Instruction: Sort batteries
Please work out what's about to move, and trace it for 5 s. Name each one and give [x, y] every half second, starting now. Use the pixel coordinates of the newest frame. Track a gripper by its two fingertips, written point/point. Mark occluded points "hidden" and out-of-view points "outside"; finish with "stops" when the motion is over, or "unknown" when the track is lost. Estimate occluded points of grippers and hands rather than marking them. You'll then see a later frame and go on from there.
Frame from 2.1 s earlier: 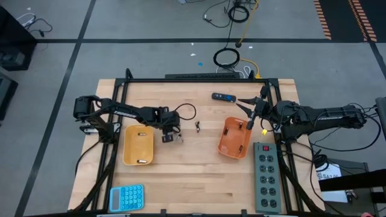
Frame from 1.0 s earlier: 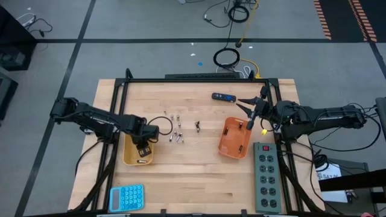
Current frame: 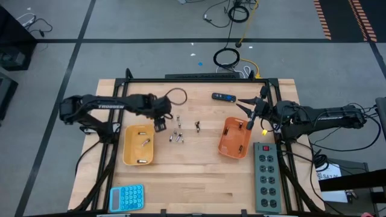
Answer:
yellow tray: [139, 145] [139, 145] [139, 145] [139, 145] [139, 145] [139, 144] [141, 142] [143, 139] [144, 138] stops
black and silver battery: [142, 162] [142, 162] [142, 162] [142, 162] [142, 162] [142, 160] [144, 158] [145, 155] stops
silver battery 2: [145, 143] [145, 143] [145, 143] [145, 143] [145, 143] hidden hidden hidden [149, 139] [151, 137] [151, 135]
robot's left gripper: [161, 112]/[163, 120] [162, 110]/[164, 117] [163, 108]/[165, 115] [167, 113]/[167, 114] [159, 122]/[159, 123] [142, 138]/[142, 140] [143, 134]/[145, 139] [148, 126]/[151, 132] [156, 122]/[159, 129] [162, 120]/[165, 127] [169, 113]/[171, 120]

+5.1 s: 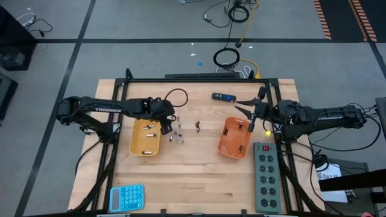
black and silver battery: [147, 153] [147, 153] [157, 152] [156, 154] [153, 155] [150, 156] [147, 157] stops
robot's left gripper: [169, 113]/[172, 121] [168, 114]/[172, 122] [170, 116]/[173, 124] [166, 119]/[168, 127] [161, 125]/[162, 133] [166, 118]/[168, 126] [170, 115]/[172, 123] [172, 113]/[174, 120] [172, 117]/[172, 119] [161, 119]/[162, 120] [146, 136]/[147, 138]

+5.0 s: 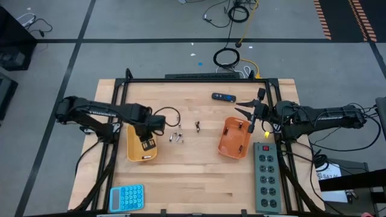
robot's left gripper: [146, 136]/[147, 138] [148, 141]/[149, 143] [143, 144]/[144, 147] [152, 133]/[155, 139] [169, 131]/[170, 138] [174, 127]/[176, 136] [177, 130]/[178, 135] [174, 131]/[175, 133] [152, 137]/[153, 139] [155, 131]/[158, 140] [176, 135]/[178, 144]

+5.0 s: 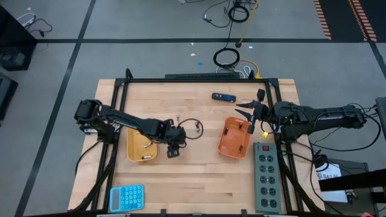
robot's left gripper: [176, 135]/[178, 144] [181, 136]/[182, 145] [183, 138]/[184, 145] [183, 142]/[184, 143] [169, 158]/[169, 159] [151, 147]/[151, 148] [147, 150]/[148, 151] [150, 151]/[151, 152] [150, 147]/[152, 152] [148, 147]/[149, 153] [150, 141]/[151, 147]
robot's right gripper: [235, 109]/[236, 105] [235, 109]/[236, 105] [235, 109]/[236, 105] [235, 109]/[236, 105] [235, 109]/[236, 106] [235, 109]/[236, 106] [235, 109]/[236, 106] [235, 108]/[236, 105] [233, 109]/[234, 106] [222, 107]/[223, 104] [209, 111]/[209, 108]

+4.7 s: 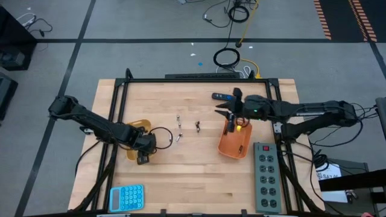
robot's left gripper: [148, 145]/[148, 151] [152, 136]/[153, 143] [165, 125]/[166, 132] [174, 119]/[176, 125] [175, 114]/[177, 119] [179, 115]/[180, 120] [181, 116]/[182, 121] [181, 117]/[182, 118] [175, 106]/[175, 108] [158, 116]/[159, 117] [149, 126]/[150, 128]
robot's right gripper: [215, 110]/[216, 106] [207, 115]/[208, 112] [207, 115]/[207, 115] [203, 128]/[203, 126] [202, 133]/[202, 131] stops

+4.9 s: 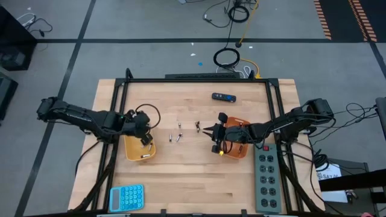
robot's left gripper: [150, 125]/[151, 127] [145, 128]/[146, 129] [141, 127]/[146, 131] [153, 123]/[157, 129] [168, 125]/[171, 131] [175, 123]/[177, 129] [180, 122]/[182, 128] [182, 122]/[183, 124] [161, 125]/[162, 126] [146, 128]/[148, 129] [144, 128]/[151, 134]

